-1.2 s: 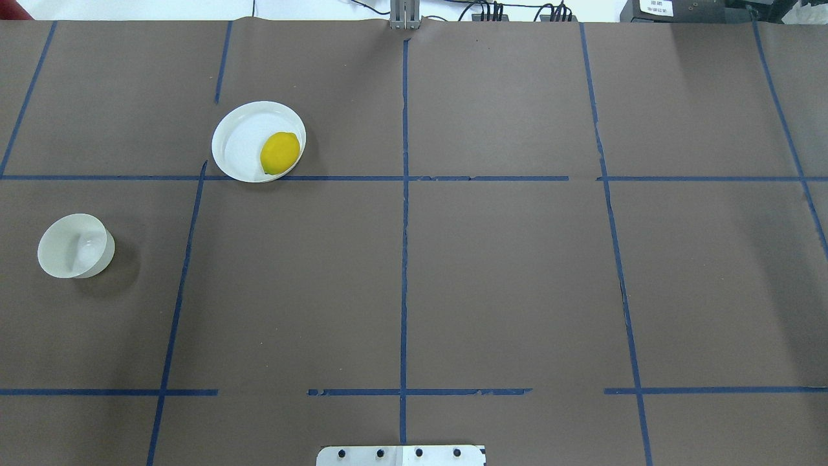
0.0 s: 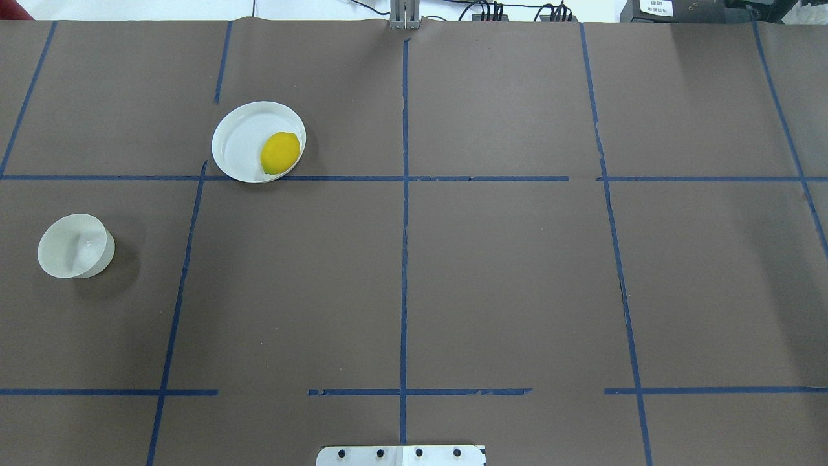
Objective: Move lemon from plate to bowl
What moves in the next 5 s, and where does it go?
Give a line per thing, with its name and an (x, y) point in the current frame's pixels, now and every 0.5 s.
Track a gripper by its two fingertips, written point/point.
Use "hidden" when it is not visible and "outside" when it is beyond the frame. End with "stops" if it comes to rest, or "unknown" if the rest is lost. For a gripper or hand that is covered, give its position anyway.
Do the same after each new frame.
yellow lemon: (279, 153) (279, 153) (279, 153) (279, 153) (279, 153) (279, 153) (278, 152) (244, 132) (190, 112) (129, 135) (61, 190)
black robot gripper: outside (93, 127)/(98, 119) (183, 128)/(190, 116) (261, 131)/(269, 118) (277, 144)/(290, 131) (277, 156)/(297, 142) (272, 158)/(295, 145) (232, 134)/(263, 128) (171, 111)/(212, 109) (108, 136)/(151, 128) (39, 191)/(85, 181)

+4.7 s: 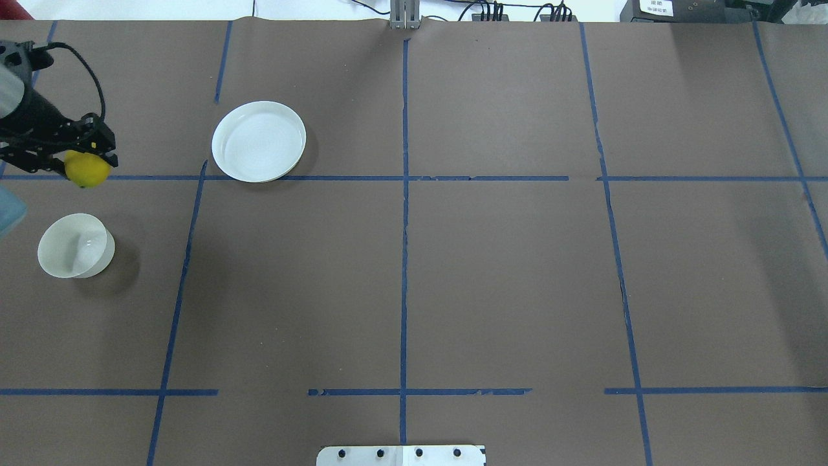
yellow lemon: (85, 168) (40, 208) (49, 235) (58, 249) (82, 253) stops
black robot gripper: (65, 170)/(109, 159) (18, 209)/(64, 199) (29, 237)/(73, 227) (37, 250)/(80, 241) (51, 241)/(89, 236) (17, 224)/(35, 218) outside outside outside outside outside

